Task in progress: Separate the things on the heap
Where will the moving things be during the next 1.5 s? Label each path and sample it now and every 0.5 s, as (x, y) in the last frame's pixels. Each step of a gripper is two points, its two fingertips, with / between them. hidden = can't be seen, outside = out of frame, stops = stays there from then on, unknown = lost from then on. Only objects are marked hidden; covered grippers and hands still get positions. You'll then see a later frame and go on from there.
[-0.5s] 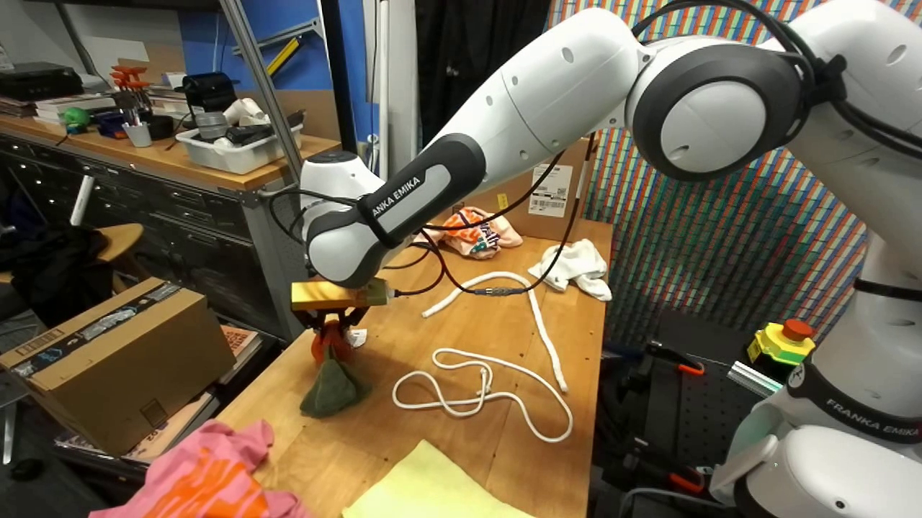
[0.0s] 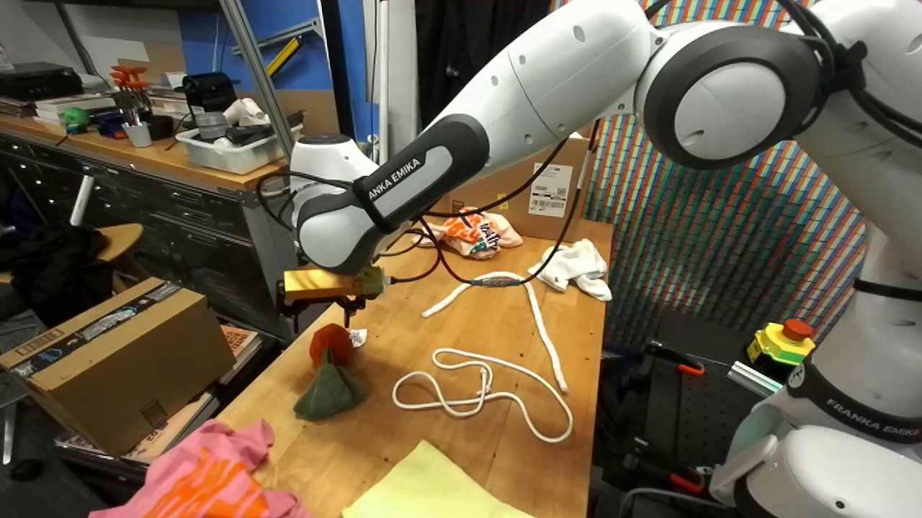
gripper: (346, 325)/(302, 330) (350, 298)/(297, 315) (398, 237)/(352, 264) (454, 170)/(428, 187)

